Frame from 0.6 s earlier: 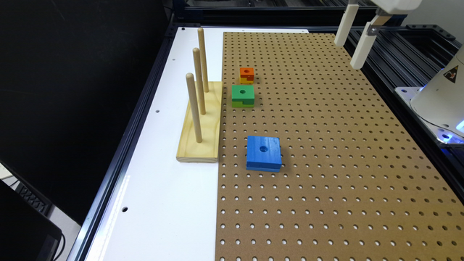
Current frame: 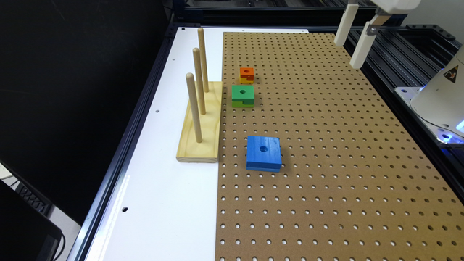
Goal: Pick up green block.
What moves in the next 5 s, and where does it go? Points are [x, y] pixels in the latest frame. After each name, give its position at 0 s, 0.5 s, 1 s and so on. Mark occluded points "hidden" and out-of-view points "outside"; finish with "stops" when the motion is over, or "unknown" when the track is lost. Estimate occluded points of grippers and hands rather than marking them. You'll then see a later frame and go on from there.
gripper: [345, 51] [343, 49] [334, 41] [314, 45] [313, 45] [302, 42] [278, 47] [268, 45] [258, 45] [258, 43] [256, 39]

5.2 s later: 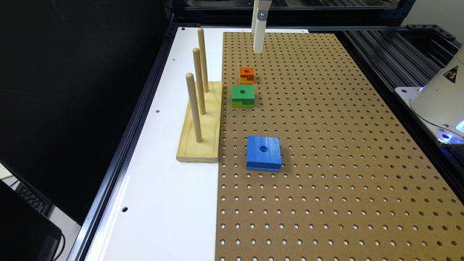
gripper: [256, 40] [252, 57] [250, 69] [250, 75] [249, 80] [247, 78] [245, 92] [242, 93] [243, 98] [243, 98] [242, 93]

